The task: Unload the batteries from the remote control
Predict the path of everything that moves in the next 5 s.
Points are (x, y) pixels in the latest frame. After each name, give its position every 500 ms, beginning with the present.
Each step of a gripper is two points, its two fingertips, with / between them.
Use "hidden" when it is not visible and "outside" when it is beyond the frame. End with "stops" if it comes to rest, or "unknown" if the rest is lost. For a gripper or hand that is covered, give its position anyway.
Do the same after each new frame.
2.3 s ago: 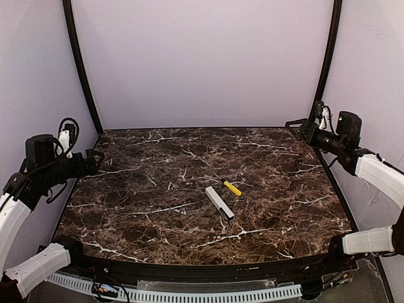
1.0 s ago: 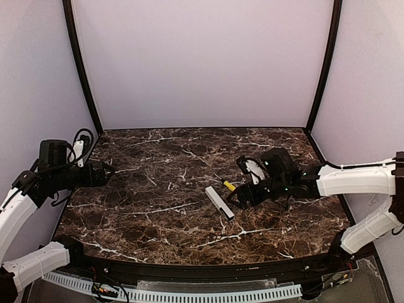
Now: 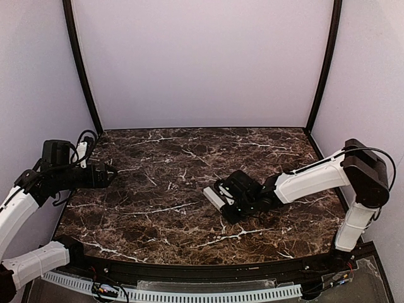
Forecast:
white remote control: (218, 203) (213, 196) (202, 173) (197, 163) (196, 165) (196, 165) (193, 162) (191, 149) (190, 135) (189, 128) (189, 127)
white battery cover: (218, 202) (213, 195) (203, 172) (198, 161) (197, 163) (197, 164) (193, 160) (191, 148) (190, 134) (189, 127) (189, 125)
robot's left gripper: (98, 174)/(117, 173) (110, 176)/(127, 175) (138, 166)/(147, 163) (164, 158)/(170, 156) (175, 156)/(179, 155) (177, 153)/(179, 152) (174, 152)/(176, 152) (169, 141)/(170, 142) (165, 126)/(164, 128) (163, 122)/(161, 123) (162, 118)/(160, 120)
robot's right gripper: (223, 215)/(229, 211) (219, 207)/(224, 204) (211, 184)/(215, 179) (207, 176)/(210, 170) (204, 180)/(208, 173) (205, 180)/(211, 169) (201, 183)/(217, 159) (219, 163)/(229, 148) (220, 156)/(221, 142) (213, 142)/(212, 132) (203, 134)/(202, 126)

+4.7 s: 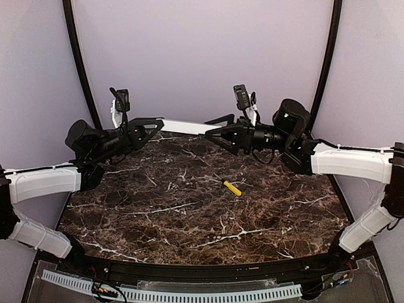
white remote control: (189, 128) (188, 126) (187, 126) (187, 135) (195, 146) (201, 154) (199, 156) (193, 156) (191, 154) (193, 153) (191, 146)
white battery cover: (189, 126) (188, 124) (187, 124) (187, 132) (195, 143) (201, 152) (199, 154) (193, 154) (191, 152) (193, 152) (191, 145)
robot's left gripper: (164, 121)/(162, 123) (162, 118)/(160, 120) (161, 119)/(160, 122) (156, 124)/(152, 130) (141, 132)/(145, 127) (161, 156)/(165, 143) (172, 162)/(174, 151) (176, 164)/(178, 158) (176, 158)/(176, 154) (177, 157)/(177, 152) (174, 152)/(173, 148)
robot's right gripper: (206, 135)/(204, 126) (202, 131)/(201, 125) (198, 130)/(198, 127) (200, 140)/(200, 136) (207, 155)/(207, 147) (214, 161)/(213, 152) (210, 163)/(209, 154) (205, 163)/(204, 154) (205, 163)/(205, 154) (203, 165)/(204, 147) (206, 164)/(207, 146)

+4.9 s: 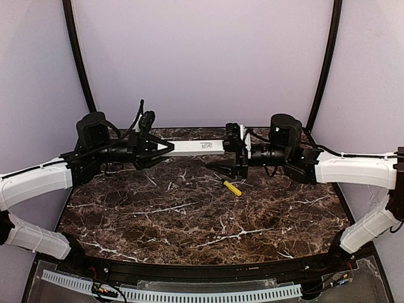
white remote control: (191, 148) (190, 143) (189, 142) (189, 144) (189, 144) (189, 144) (190, 145) (190, 146) (192, 151) (195, 156) (197, 159)
white battery cover: (191, 146) (190, 141) (189, 140) (189, 142) (189, 142) (189, 142) (190, 143) (190, 144) (192, 149) (195, 154) (197, 157)
robot's left gripper: (174, 153)/(173, 148) (173, 148)/(171, 143) (172, 145)/(170, 141) (173, 150)/(170, 145) (173, 150)/(170, 145) (173, 150)/(171, 145) (173, 150)/(171, 146) (174, 151)/(172, 146) (175, 157)/(172, 149) (173, 165)/(173, 157) (168, 169)/(172, 161)
robot's right gripper: (206, 166)/(207, 147) (206, 158)/(207, 140) (205, 160)/(207, 131) (204, 152)/(206, 131) (204, 152)/(204, 141) (204, 155)/(204, 141) (204, 156)/(204, 140) (203, 154)/(203, 145) (205, 160)/(205, 151) (208, 165)/(208, 156) (210, 169)/(211, 161)

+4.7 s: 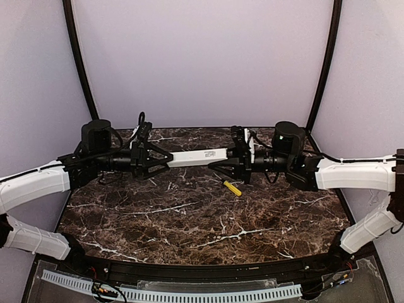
white remote control: (196, 158) (197, 160) (198, 162) (198, 163) (198, 164) (198, 164) (199, 168) (204, 173) (210, 177) (214, 180) (213, 180)
white battery cover: (196, 156) (197, 158) (198, 161) (198, 162) (198, 162) (198, 163) (198, 165) (198, 161) (183, 161) (162, 170) (148, 186)
robot's left gripper: (170, 167)/(172, 158) (166, 168)/(171, 161) (166, 168)/(170, 162) (171, 166)/(173, 160) (172, 165)/(174, 161) (172, 167)/(173, 165) (172, 168)/(173, 167) (173, 162)/(173, 161) (160, 152)/(161, 152) (145, 175)/(145, 174) (132, 190)/(132, 189)
robot's right gripper: (209, 166)/(209, 157) (210, 170)/(211, 162) (210, 171)/(211, 162) (210, 171)/(211, 163) (210, 171)/(211, 162) (211, 171)/(212, 163) (211, 174)/(213, 166) (214, 178)/(216, 171) (219, 184)/(221, 176) (223, 187)/(226, 180) (221, 185)/(224, 179)

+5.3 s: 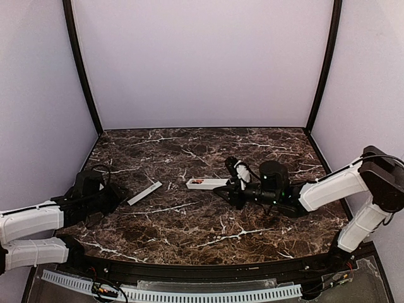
white remote control: (210, 184) (206, 190) (206, 195) (201, 203) (200, 209) (200, 209) (201, 210) (203, 209) (201, 210) (199, 213) (206, 215)
robot's left gripper: (121, 198)/(128, 190) (115, 200)/(125, 188) (124, 201)/(133, 193) (125, 201)/(134, 193) (126, 202)/(136, 195) (150, 208)/(160, 205) (171, 204)/(178, 203) (178, 205)/(183, 204) (188, 200)/(193, 200) (196, 204)/(200, 204) (200, 208)/(205, 209)
robot's right gripper: (214, 190)/(218, 186) (208, 196)/(213, 193) (207, 201)/(212, 198) (205, 213)/(211, 209) (204, 222)/(212, 216) (211, 220)/(219, 213) (220, 211)/(223, 208) (220, 209)/(220, 209) (209, 220)/(209, 220) (196, 222)/(196, 222) (203, 222)/(203, 222)

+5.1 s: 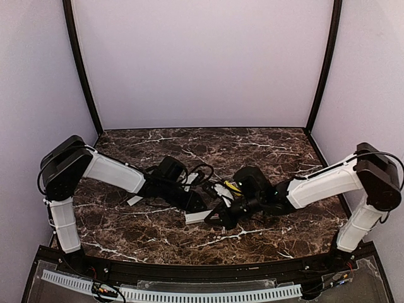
yellow-handled screwdriver: (229, 186) (229, 186) (229, 186) (229, 186) (229, 186) (228, 185) (227, 172) (226, 179) (223, 191) (220, 195) (219, 198)
robot's left gripper: (200, 207)/(205, 208) (188, 193)/(197, 197) (161, 174)/(181, 182) (153, 178)/(171, 187) (157, 179)/(172, 189) (159, 180)/(175, 189) (173, 183)/(184, 194) (185, 180)/(189, 190) (196, 179)/(196, 187) (203, 188)/(203, 192) (206, 190)/(206, 193)
robot's right gripper: (205, 221)/(205, 221) (226, 198)/(235, 192) (233, 191)/(245, 185) (231, 191)/(241, 185) (232, 194)/(238, 189) (234, 192)/(236, 190) (235, 180)/(237, 179) (239, 188)/(240, 186) (237, 202)/(237, 200) (234, 204)/(234, 202) (234, 206)/(234, 204)

